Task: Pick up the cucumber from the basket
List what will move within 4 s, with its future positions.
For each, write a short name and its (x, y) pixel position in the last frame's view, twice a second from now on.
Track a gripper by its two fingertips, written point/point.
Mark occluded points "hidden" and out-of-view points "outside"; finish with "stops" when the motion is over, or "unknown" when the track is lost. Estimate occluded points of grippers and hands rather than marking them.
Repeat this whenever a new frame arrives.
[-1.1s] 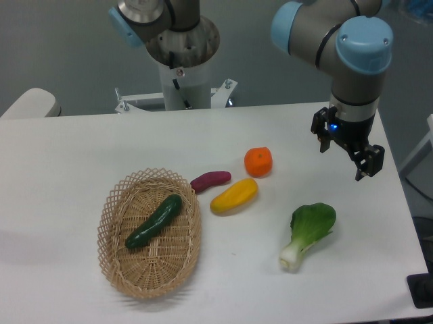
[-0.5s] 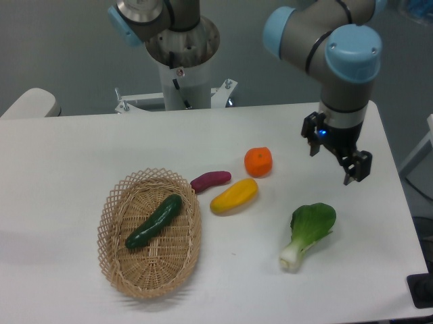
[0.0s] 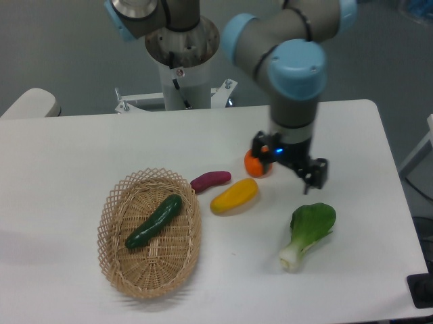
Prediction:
dark green cucumber: (154, 221) (154, 221) (154, 221) (154, 221) (154, 222) (156, 225) (168, 228) (224, 215) (286, 200)
gripper: (305, 190)/(266, 172) (233, 199)/(193, 188) (191, 213)/(157, 199) (174, 223)/(143, 207) (172, 230)/(142, 213) (161, 227)/(155, 223) (166, 232)/(160, 229) (231, 217)/(224, 213) (298, 199)/(291, 195)

